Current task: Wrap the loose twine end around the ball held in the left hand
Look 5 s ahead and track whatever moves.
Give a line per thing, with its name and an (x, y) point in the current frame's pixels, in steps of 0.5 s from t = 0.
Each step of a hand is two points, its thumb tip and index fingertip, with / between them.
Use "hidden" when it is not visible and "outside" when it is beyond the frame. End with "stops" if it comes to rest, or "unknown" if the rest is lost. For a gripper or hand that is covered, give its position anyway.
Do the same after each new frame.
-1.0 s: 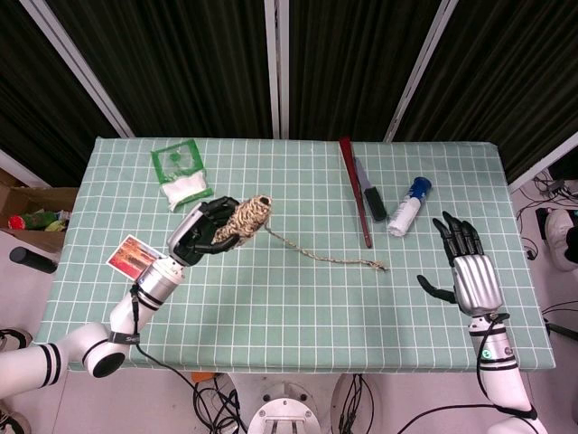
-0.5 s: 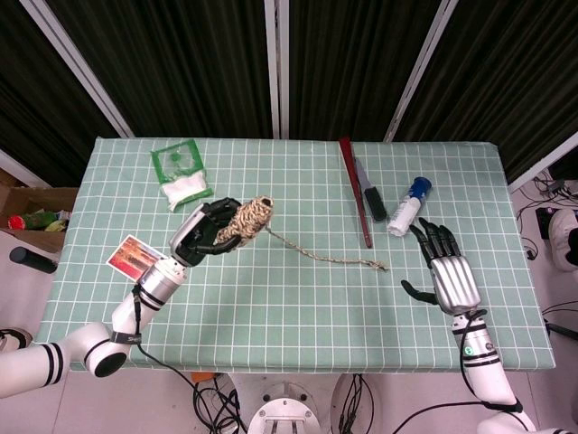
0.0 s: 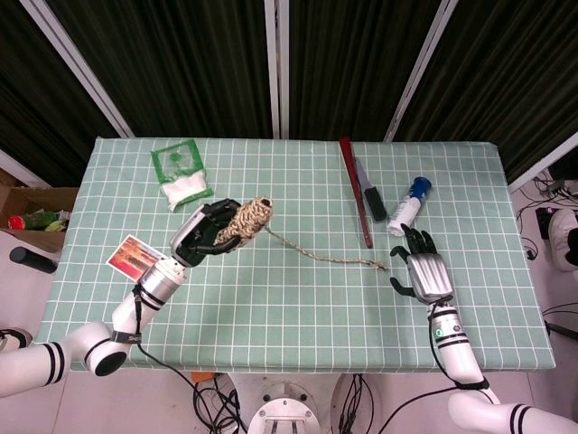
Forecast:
ball of beige twine: (245, 223) (243, 224) (242, 224) (241, 224) (241, 225) (237, 222) (240, 211) (257, 228) (287, 270) (286, 297) (247, 273)
left robot hand: (238, 239)/(240, 207) (236, 240)/(238, 208) (235, 240)/(238, 208) (234, 240)/(237, 208) (234, 241)/(237, 209) (230, 237)/(233, 205) (237, 226)/(234, 200) (254, 241)/(250, 219) (282, 281)/(281, 256) (276, 310)/(285, 280) (236, 291)/(256, 256)
right robot hand: (393, 279)/(392, 254) (377, 270)/(377, 253) (373, 269)/(373, 256) (372, 268)/(373, 259) (374, 267)/(376, 262) (380, 262)/(381, 258) (374, 275)/(375, 269) (327, 246)/(329, 240) (285, 197)/(286, 190) (291, 191)/(292, 184) (334, 211)/(335, 205)

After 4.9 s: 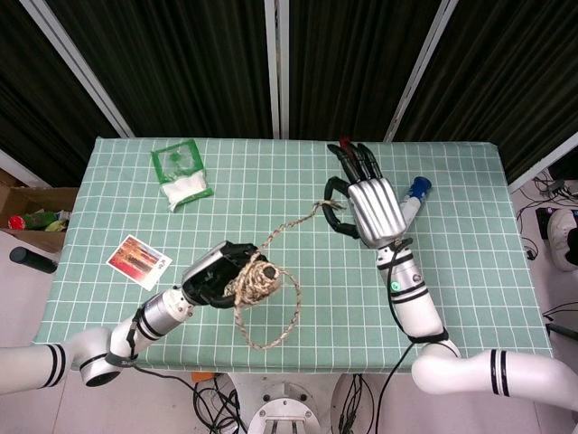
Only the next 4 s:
ball of beige twine: (255, 282) (218, 238) (203, 200) (206, 189) (221, 201) (256, 233) (275, 264) (266, 273) (223, 252)
left robot hand: (240, 298)/(261, 259) (217, 263)/(238, 244) (198, 223)/(216, 217) (201, 215)/(197, 182) (219, 220)/(214, 192) (251, 247)/(247, 222) (267, 278)/(266, 250) (254, 288)/(263, 255) (213, 273)/(233, 232)
right robot hand: (326, 205)/(327, 199) (364, 234)/(366, 228) (387, 270)/(389, 264) (376, 318)/(377, 311) (328, 350)/(328, 342) (292, 285)/(292, 277) (243, 212)/(244, 205) (276, 189)/(277, 183) (312, 219)/(314, 212)

